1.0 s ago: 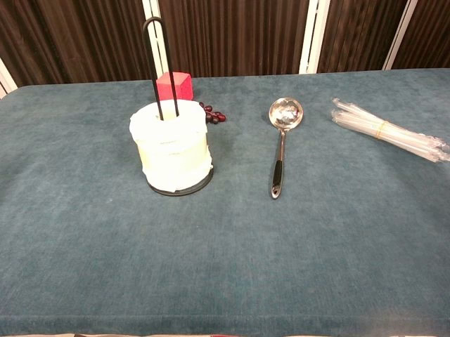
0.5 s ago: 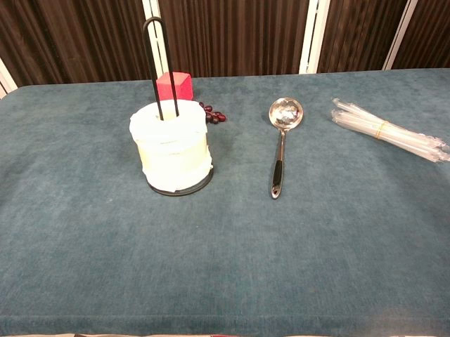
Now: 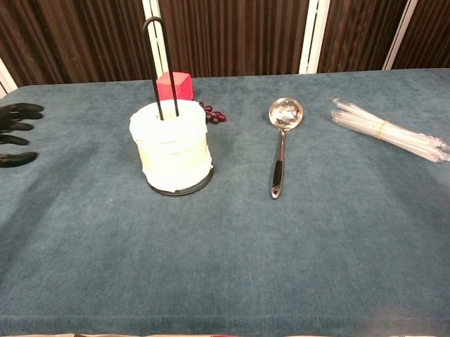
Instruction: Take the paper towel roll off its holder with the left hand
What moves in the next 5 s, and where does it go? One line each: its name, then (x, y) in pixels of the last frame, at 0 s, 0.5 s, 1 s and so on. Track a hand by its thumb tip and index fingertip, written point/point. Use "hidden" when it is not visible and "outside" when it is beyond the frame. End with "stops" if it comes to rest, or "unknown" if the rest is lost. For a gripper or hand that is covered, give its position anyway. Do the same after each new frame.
white paper towel roll: (173, 146) (173, 146) (175, 147) (182, 147) (183, 140) (162, 103) (131, 36) (90, 11) (31, 12) (1, 77) (1, 151)
black wire towel holder: (171, 121) (171, 121) (171, 121) (176, 120) (181, 118) (166, 111) (150, 103) (142, 108) stops
left robot hand: (37, 154)/(44, 108) (106, 152)/(107, 114) (144, 147)/(145, 109) (167, 145)/(165, 107) (168, 134)/(166, 101) (146, 96)/(139, 63) (123, 32)/(112, 1) outside outside outside outside

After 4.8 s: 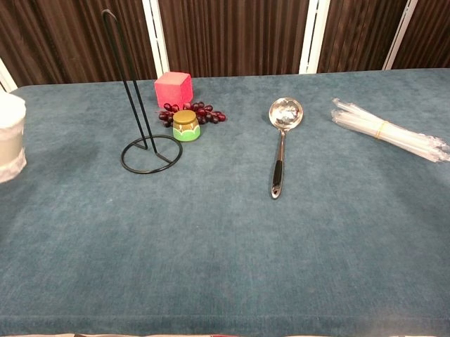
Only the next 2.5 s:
white paper towel roll: (1, 137) (1, 167) (0, 177) (0, 184) stops

